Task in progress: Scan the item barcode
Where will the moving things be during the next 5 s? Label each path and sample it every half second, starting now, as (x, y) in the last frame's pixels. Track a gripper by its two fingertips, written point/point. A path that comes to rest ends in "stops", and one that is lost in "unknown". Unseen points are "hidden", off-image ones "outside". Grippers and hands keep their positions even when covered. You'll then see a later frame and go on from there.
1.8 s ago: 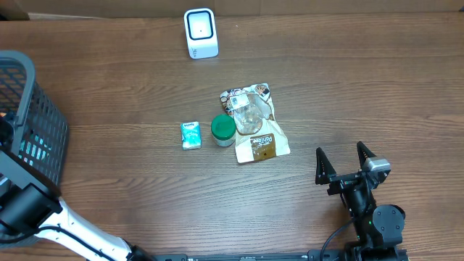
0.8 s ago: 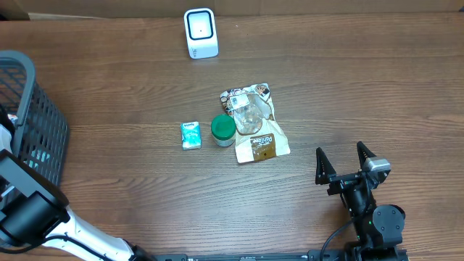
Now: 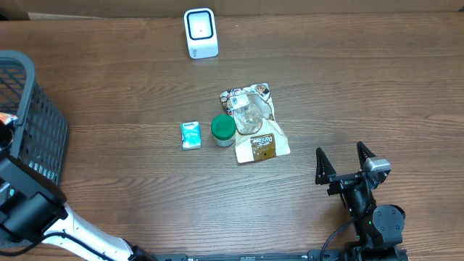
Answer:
teal wipes packet: (28, 166) (30, 169) (29, 171) (24, 175) (21, 178) (20, 178) (18, 179) (17, 180) (19, 181) (7, 140) (63, 119)
robot's left gripper: (19, 159)/(19, 159) (25, 187)/(52, 165) (34, 178)/(35, 178) (25, 169)/(25, 168) (40, 179)/(40, 178) (5, 176)/(40, 153) outside/(14, 164) outside/(27, 167) (11, 175)/(11, 175) outside outside

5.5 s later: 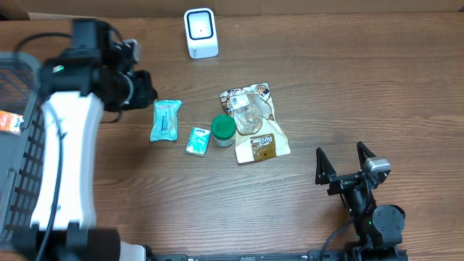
small orange tissue pack: (10, 122) (10, 122) (10, 122) (11, 123) (11, 124) (11, 125) (11, 126) hidden hidden hidden (74, 67)
robot's left gripper: (150, 97)/(150, 97) (161, 98)/(163, 98) outside/(42, 64) outside outside/(1, 106) outside/(16, 110) outside/(12, 110) outside/(18, 115) (8, 124)/(9, 124) outside (100, 85)/(100, 85)

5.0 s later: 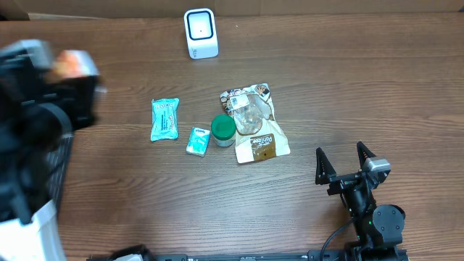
small orange tissue pack: (74, 67) (162, 92) hidden hidden hidden hidden (196, 115) stops
robot's left gripper: (100, 85)/(100, 85) (182, 117)/(182, 117) (191, 120)/(191, 120) (193, 113)/(193, 113) (192, 116)/(196, 116) (185, 120)/(203, 120) (174, 95)/(197, 95) (96, 91)/(126, 85) (79, 95)/(119, 90) (67, 95)/(110, 86) (68, 95)/(111, 86)

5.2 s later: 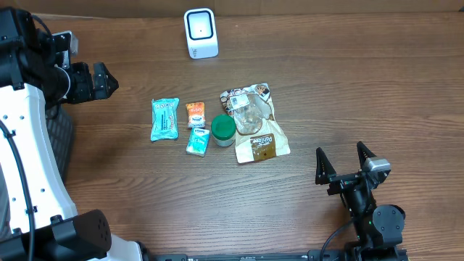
white jar with green lid: (223, 130) (223, 130) (223, 130) (223, 130) (223, 130) (223, 130) (224, 131) (225, 136) (224, 140) stops
robot's right gripper: (319, 151)/(356, 144) (315, 152)/(351, 142) (307, 145)/(341, 130) (289, 104)/(317, 100) (230, 107)/(259, 105) (210, 125)/(239, 115) (215, 134)/(232, 123) (221, 148)/(223, 129) (217, 150)/(223, 118) (217, 105)/(249, 96) (213, 128)/(243, 131)

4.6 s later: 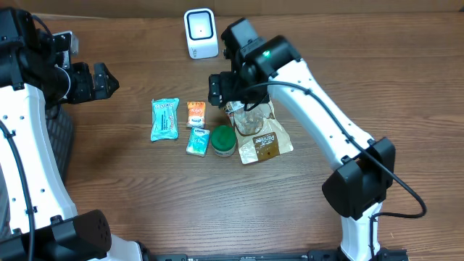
robot's right gripper: (213, 103)/(245, 100) (214, 129)/(243, 133) (218, 135)/(237, 134) (212, 148)/(236, 128) (216, 147)/(243, 142) (219, 144)/(235, 138) (225, 159)/(222, 135) (212, 145)/(229, 116) (215, 150)/(236, 127) (219, 151)/(236, 132) (222, 152)/(236, 136)

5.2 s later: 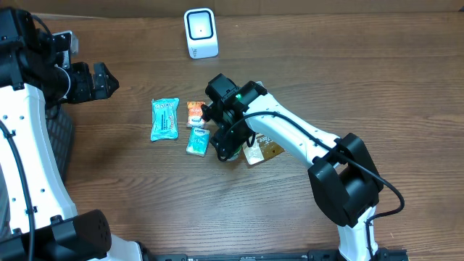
white jar with green lid: (229, 145) (229, 123) (229, 89) (246, 70) (245, 76) hidden (202, 9) (204, 10) (203, 11) (234, 20) (279, 30)
robot's right gripper: (223, 154)/(238, 137) (223, 152)/(236, 138) (236, 93)/(244, 85) (258, 77)/(255, 67) (236, 86)/(246, 72) (212, 29)/(223, 9) (204, 23)/(211, 5) (208, 21)/(211, 4) (208, 24)/(210, 8) (203, 29)/(212, 10) (288, 69)/(308, 55)

